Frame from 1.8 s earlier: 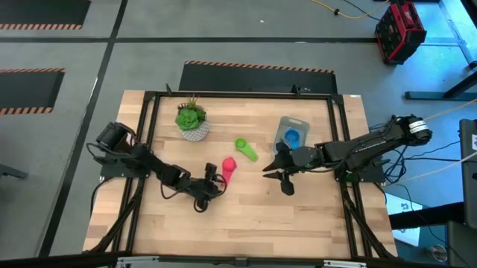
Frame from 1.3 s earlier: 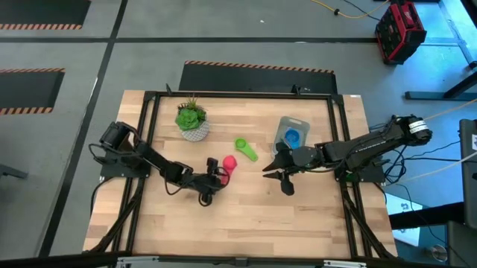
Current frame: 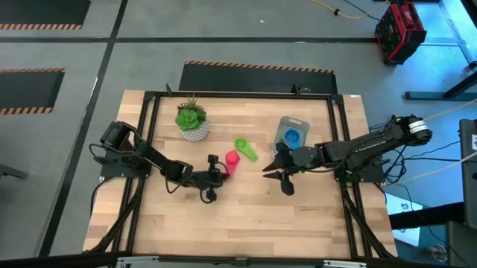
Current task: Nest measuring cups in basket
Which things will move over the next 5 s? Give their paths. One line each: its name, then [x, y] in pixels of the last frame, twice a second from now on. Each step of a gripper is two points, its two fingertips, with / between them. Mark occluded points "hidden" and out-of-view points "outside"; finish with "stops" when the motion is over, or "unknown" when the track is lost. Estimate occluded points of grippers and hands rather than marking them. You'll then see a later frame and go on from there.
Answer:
pink measuring cup: [231, 163] [246, 164] [251, 157] [262, 153] [267, 151] [268, 153] [268, 153] [268, 153] [268, 152] [271, 148] [281, 138]
robot's left gripper: [229, 176]/[229, 176] [240, 172]/[240, 172] [240, 165]/[240, 165] [247, 163]/[247, 163] [251, 164]/[251, 164] [251, 166]/[251, 166] [252, 167]/[252, 167] [252, 167]/[252, 167] [253, 168]/[253, 168] [254, 167]/[255, 171] [256, 164]/[257, 172]
robot's right gripper: [263, 176]/[263, 171] [265, 176]/[264, 172] [279, 168]/[278, 164] [279, 156]/[280, 151] [277, 153]/[277, 148] [279, 152]/[280, 147] [279, 151]/[279, 146] [276, 149]/[277, 144] [274, 146]/[274, 144] [274, 144]/[275, 142] [287, 131]/[287, 129]

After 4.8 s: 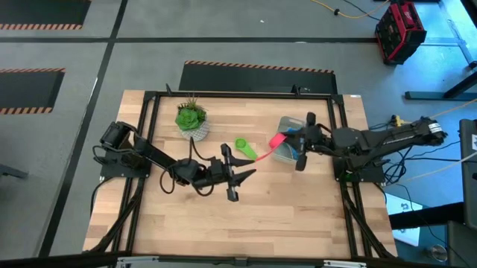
pink measuring cup: [273, 144] [292, 129] [300, 131] [300, 134] [297, 139] [294, 142] stops
robot's left gripper: [254, 162]/[256, 169] [257, 169]/[259, 176] [258, 170]/[259, 178] [258, 170]/[259, 178] [257, 171]/[259, 178] [257, 171]/[258, 179] [257, 171]/[258, 179] [257, 171]/[258, 179] [257, 171]/[258, 179] [258, 168]/[259, 175] [256, 162]/[258, 169]
robot's right gripper: [279, 136]/[279, 134] [300, 120]/[301, 118] [305, 121]/[305, 119] [302, 120]/[302, 119] [296, 128]/[296, 127] [293, 132]/[292, 130] [292, 132]/[291, 129] [290, 131]/[290, 129] [290, 131]/[289, 128] [288, 128]/[287, 126] [269, 119]/[269, 116]

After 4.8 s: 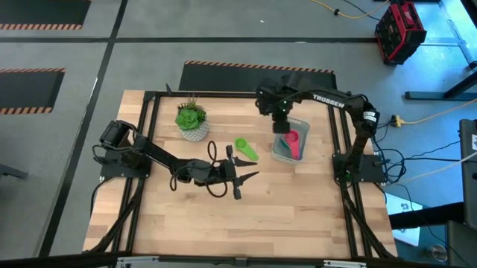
robot's left gripper: [258, 164]/[259, 172] [249, 158]/[251, 166] [220, 157]/[221, 165] [205, 160]/[204, 168] stops
robot's right gripper: [276, 120]/[276, 117] [258, 118]/[259, 115] [252, 117]/[253, 114] [244, 128]/[245, 126] [244, 135]/[245, 132] [241, 135]/[243, 133] [241, 139]/[242, 137] [242, 142]/[243, 140] [241, 146]/[242, 145] stops

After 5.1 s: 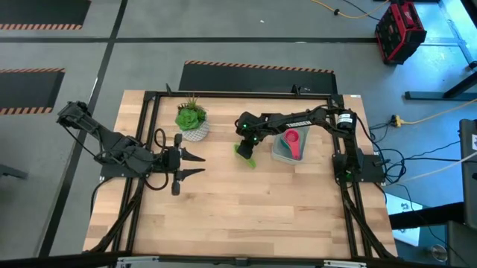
green measuring cup: [244, 155] [246, 155] [257, 148] [286, 138] [293, 140] stops
robot's left gripper: [206, 161]/[206, 169] [206, 161]/[206, 169] [207, 162]/[206, 170] [215, 159]/[216, 167] [218, 158]/[218, 166] [218, 158]/[218, 166] [218, 158]/[218, 166] [218, 158]/[218, 166] [223, 154]/[223, 161] [215, 125]/[217, 133] [180, 116]/[181, 124]
robot's right gripper: [240, 148]/[242, 145] [240, 148]/[240, 148] [249, 141]/[249, 141] [292, 124]/[292, 124] [295, 133]/[295, 132] [297, 128]/[297, 128] [295, 132]/[296, 132] [293, 134]/[297, 132] [290, 128]/[293, 126] [280, 116]/[281, 113] [301, 117]/[302, 113]

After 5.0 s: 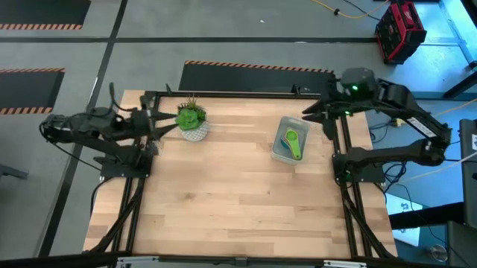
robot's left gripper: [180, 116]/[181, 124] [170, 125]/[170, 133] [171, 135]/[171, 142] [176, 142]/[176, 150] [177, 145]/[176, 152] [183, 149]/[182, 156] [188, 148]/[187, 155] stops
robot's right gripper: [301, 117]/[302, 113] [322, 130]/[322, 125] [327, 139]/[327, 135] [323, 147]/[321, 142] [314, 150]/[312, 145] [310, 149]/[309, 145] [311, 150]/[309, 145] [309, 152]/[308, 147] [303, 154]/[302, 150] [303, 162]/[302, 158] [299, 158]/[299, 154]

